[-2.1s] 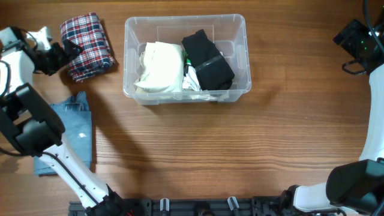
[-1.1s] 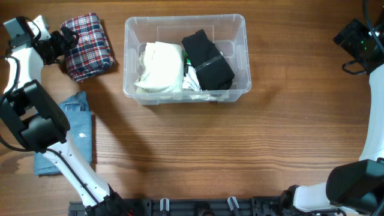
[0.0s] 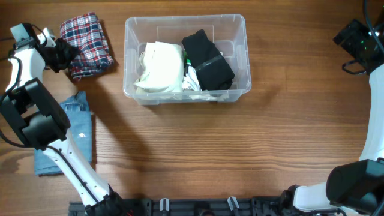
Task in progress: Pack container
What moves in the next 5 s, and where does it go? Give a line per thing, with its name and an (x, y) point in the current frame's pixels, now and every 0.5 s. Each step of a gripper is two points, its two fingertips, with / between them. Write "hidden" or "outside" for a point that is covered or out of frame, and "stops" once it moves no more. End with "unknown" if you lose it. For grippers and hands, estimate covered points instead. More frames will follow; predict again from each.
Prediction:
folded plaid cloth: (87, 46) (89, 40) (103, 21) (146, 35) (165, 48) (161, 56) (157, 61) stops
robot's left gripper: (79, 55)/(81, 52) (73, 36)/(75, 34) (111, 18)/(113, 16) (156, 40)/(160, 38) (157, 48)/(161, 46) (147, 58)/(160, 51) (134, 47)/(159, 37) (156, 71)/(158, 71) (150, 78)/(150, 78) (153, 55)/(154, 55) (164, 69)/(169, 67)

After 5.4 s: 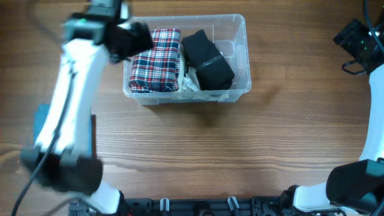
folded blue jeans: (64, 136) (64, 136) (64, 136) (65, 133) (67, 125) (69, 119) (72, 112) (73, 108) (73, 108) (74, 108) (76, 105)
robot's left gripper: (128, 52)/(152, 42) (40, 108)/(68, 87) (59, 133)/(59, 133) (67, 142)/(67, 142) (68, 138)/(68, 138) (77, 102)/(77, 99) (64, 92)/(70, 73) (37, 130)/(51, 105) (48, 135)/(62, 111) (54, 128)/(65, 105) (63, 120)/(64, 119)

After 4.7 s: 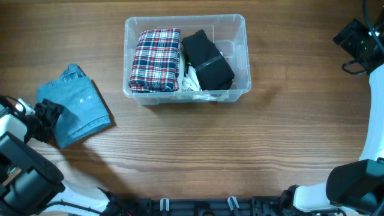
folded blue jeans: (74, 107) (77, 103) (48, 27) (190, 25) (217, 39) (220, 50) (217, 51) (211, 53) stops
robot's left gripper: (56, 128)/(66, 108) (65, 117)/(66, 116) (34, 34)/(34, 33) (172, 20)/(173, 20) (214, 41)/(215, 40) (208, 54)/(212, 49) (201, 52)/(215, 44) (188, 38)/(196, 33) (198, 22)/(198, 22) (205, 36)/(205, 36) (226, 28)/(226, 28)

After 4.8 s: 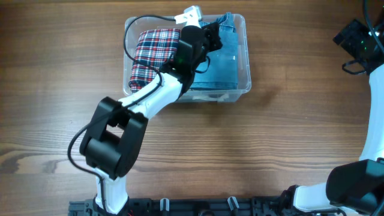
robot's left gripper: (219, 23)/(219, 23) (221, 45)/(221, 45) (204, 24)/(205, 24) (194, 35)/(195, 35) (210, 22)/(211, 22) (208, 34)/(212, 33) (203, 9)/(231, 10) (165, 42)/(198, 46) (158, 75)/(190, 77) (143, 90)/(176, 93) (125, 108)/(153, 116)

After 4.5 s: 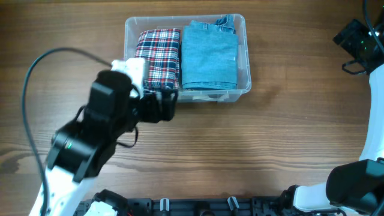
robot's left gripper: (143, 90)/(176, 93) (125, 108)/(153, 116) (123, 110)/(152, 121) (120, 113)/(149, 123) stops
robot's right gripper: (345, 35)/(373, 57) (345, 35)/(373, 57) (345, 35)/(373, 57) (345, 35)/(373, 57) (345, 35)/(373, 57) (345, 35)/(373, 57) outside (376, 68)/outside (304, 91)/(336, 98) (271, 110)/(306, 104) (270, 112)/(303, 108)

